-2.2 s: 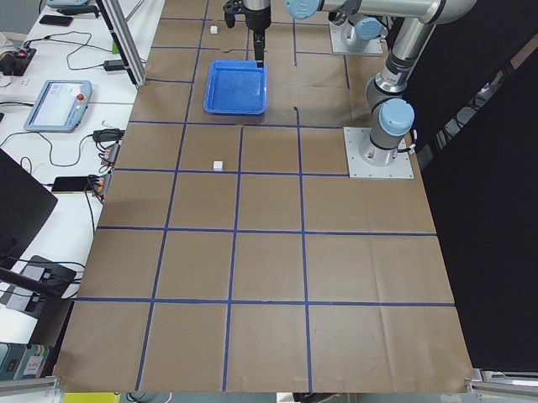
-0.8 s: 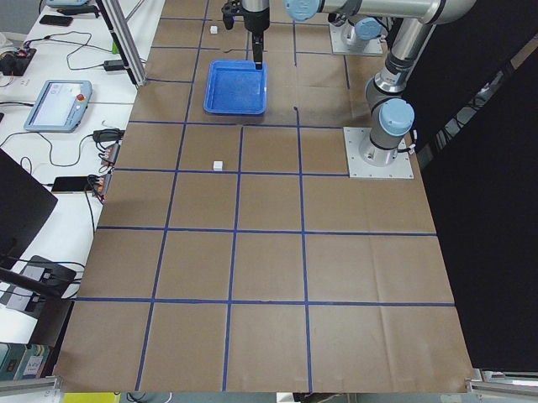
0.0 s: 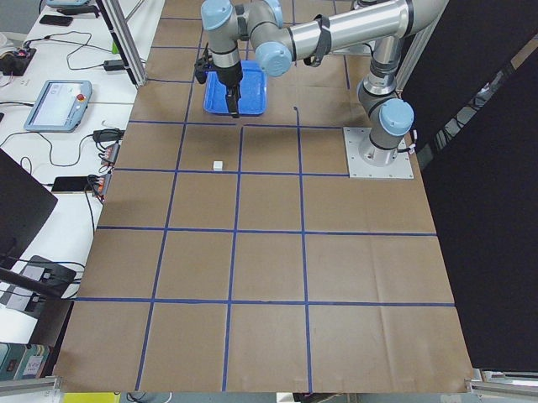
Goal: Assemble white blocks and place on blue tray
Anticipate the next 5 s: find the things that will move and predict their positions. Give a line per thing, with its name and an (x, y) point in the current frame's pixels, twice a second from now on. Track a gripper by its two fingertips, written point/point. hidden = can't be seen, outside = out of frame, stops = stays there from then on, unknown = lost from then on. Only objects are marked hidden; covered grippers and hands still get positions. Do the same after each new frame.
small white block: (218, 165) (218, 165) (218, 165) (218, 165) (217, 162) (217, 159) (219, 150) (225, 126) (231, 103) (236, 85) (239, 88)
small white block: hidden (214, 29) (214, 29) (214, 29) (214, 29) (214, 29) (214, 29) (214, 29) (214, 28) (214, 25) (215, 15)
right gripper: (235, 118)/(235, 107) (217, 145)/(218, 135) (212, 157)/(214, 147) (208, 168)/(209, 158) (211, 166)/(212, 157) (214, 164)/(215, 156) (217, 155)/(220, 149) (222, 129)/(227, 125) (227, 103)/(234, 102) (232, 84)/(240, 84) (235, 87)/(243, 87)
left gripper: outside outside outside outside outside outside (208, 25)/(226, 26) (209, 26)/(223, 26) (210, 26)/(221, 27) (210, 24)/(218, 24) (211, 14)/(219, 14)

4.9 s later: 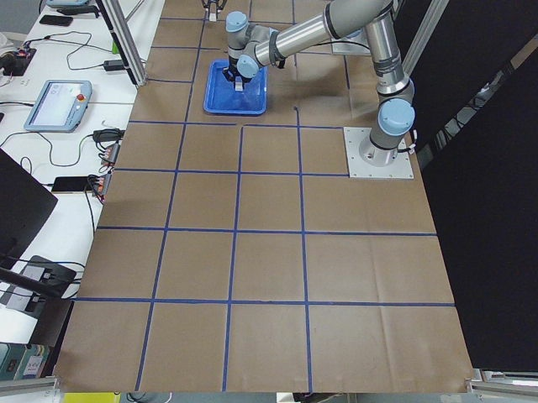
small white block: (213, 17) (220, 15) (224, 23) (229, 31) (232, 42) (234, 57) (236, 69) (238, 78) (239, 81) stops
right gripper: (235, 86)/(243, 86) (236, 85)/(246, 85) (238, 76)/(254, 75) (240, 67)/(261, 64) (243, 59)/(266, 55) (248, 55)/(266, 46) (252, 53)/(262, 43) (254, 53)/(257, 44) (252, 54)/(254, 45) stops
left gripper: (208, 16)/(217, 16) (216, 14)/(224, 14) (220, 22)/(229, 22) (225, 30)/(233, 30) (228, 41)/(237, 41) (230, 56)/(238, 56) (232, 68)/(240, 68) (234, 77)/(243, 77) (234, 80)/(244, 80) stops

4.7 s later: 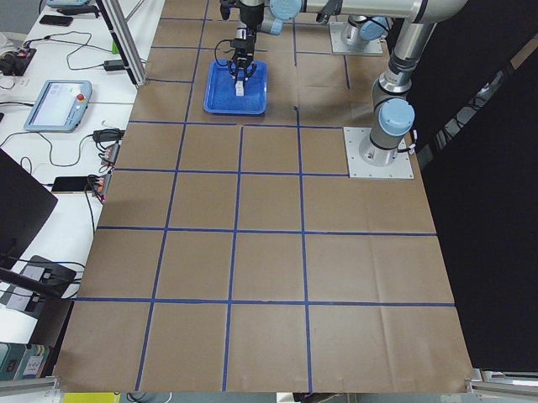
right gripper: (250, 55)/(251, 46) (250, 55)/(251, 46) (250, 55)/(251, 46) (250, 55)/(252, 46) (250, 55)/(252, 45) (250, 55)/(252, 46) (250, 57)/(251, 48) (250, 60)/(251, 50) (250, 62)/(251, 53) (253, 66)/(253, 56) (255, 70)/(255, 60)
left gripper: (235, 83)/(245, 84) (236, 84)/(245, 85) (237, 85)/(245, 86) (237, 85)/(245, 86) (237, 85)/(246, 86) (235, 82)/(246, 83) (231, 72)/(245, 73) (227, 61)/(243, 63) (224, 54)/(242, 55) outside outside

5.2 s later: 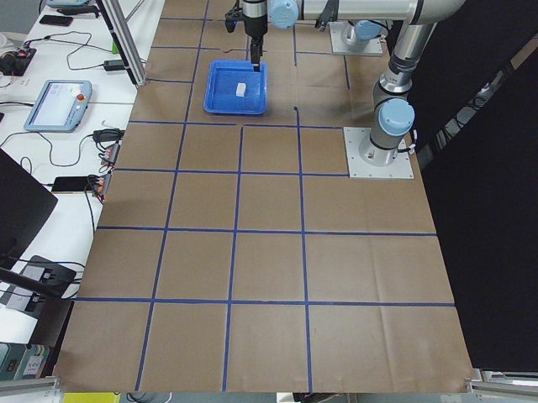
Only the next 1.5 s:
right gripper: (256, 71)/(256, 61) (254, 66)/(254, 56) (251, 61)/(252, 51) (250, 57)/(250, 48)

